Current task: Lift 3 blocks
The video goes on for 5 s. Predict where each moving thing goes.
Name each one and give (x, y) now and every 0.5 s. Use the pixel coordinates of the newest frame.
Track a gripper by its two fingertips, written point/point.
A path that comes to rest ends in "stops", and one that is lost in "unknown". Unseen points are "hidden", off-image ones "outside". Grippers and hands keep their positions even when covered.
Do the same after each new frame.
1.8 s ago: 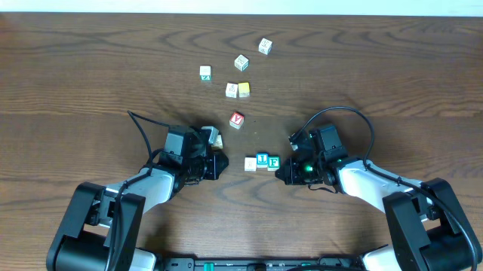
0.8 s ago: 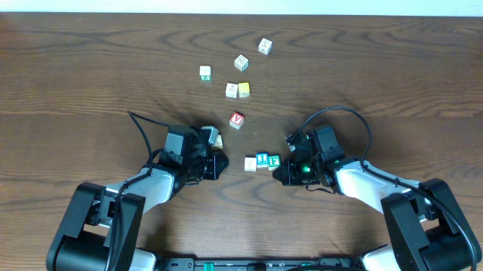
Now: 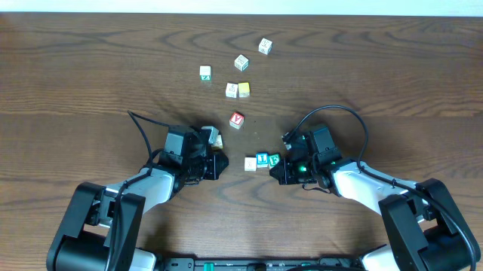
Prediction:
robot's left gripper: (225, 161)/(226, 161) (225, 161)/(226, 161) (225, 162)/(226, 162) (228, 164)/(229, 164) (229, 162)/(229, 162) (229, 162)/(229, 162) (229, 162)/(229, 162) (229, 162)/(229, 162) (238, 172)/(239, 172) (247, 182)/(248, 182) (248, 173)/(249, 173)
robot's right gripper: (271, 172)/(271, 172) (270, 173)/(270, 173) (278, 179)/(278, 179) (295, 159)/(295, 159) (291, 158)/(291, 158) (282, 164)/(282, 164) stops

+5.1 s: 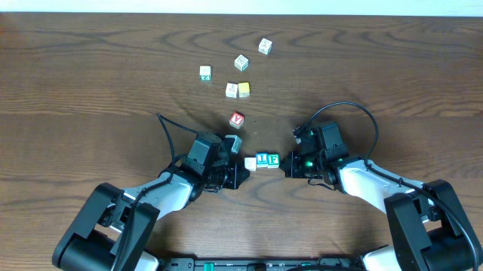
robot's left gripper: (247, 173)/(248, 173) (248, 169)/(249, 169) (250, 170)/(251, 171) (251, 185)/(252, 185) stops
robot's right gripper: (280, 165)/(280, 165) (280, 165)/(280, 165) (280, 165)/(280, 165) (282, 172)/(282, 172) (274, 178)/(274, 178) (274, 173)/(274, 173) (274, 170)/(274, 170) (272, 171)/(272, 171) stops

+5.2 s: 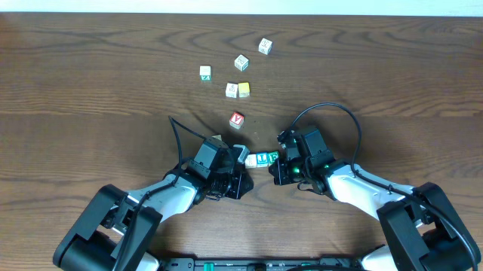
robot's left gripper: (251, 185)/(252, 186) (251, 185)/(252, 186) (251, 185)/(252, 185) (251, 185)/(252, 185) (251, 185)/(252, 185) (251, 185)/(252, 185) (256, 175)/(257, 175) (234, 162)/(235, 162) (221, 157)/(222, 157) stops
robot's right gripper: (270, 169)/(270, 169) (269, 169)/(269, 169) (278, 172)/(278, 172) (289, 157)/(289, 157) (280, 158)/(280, 158) (277, 160)/(277, 160) (277, 160)/(277, 160) (278, 161)/(278, 161) (290, 158)/(290, 158) (288, 162)/(288, 162) (287, 162)/(287, 162)

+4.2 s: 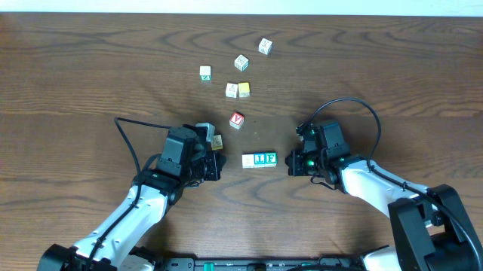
robot's left gripper: (223, 158)/(224, 158) (214, 153)/(215, 153) (224, 159)/(224, 159) (225, 161)/(225, 161) (230, 159)/(231, 159) (231, 158)/(232, 158) (231, 157)/(231, 157) (231, 158)/(232, 157) (235, 158)/(236, 158) stops

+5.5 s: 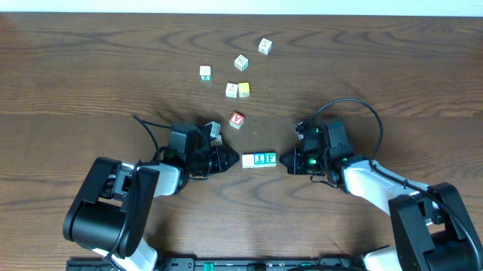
robot's left gripper: (236, 157)/(237, 157) (244, 161)/(245, 161) stops

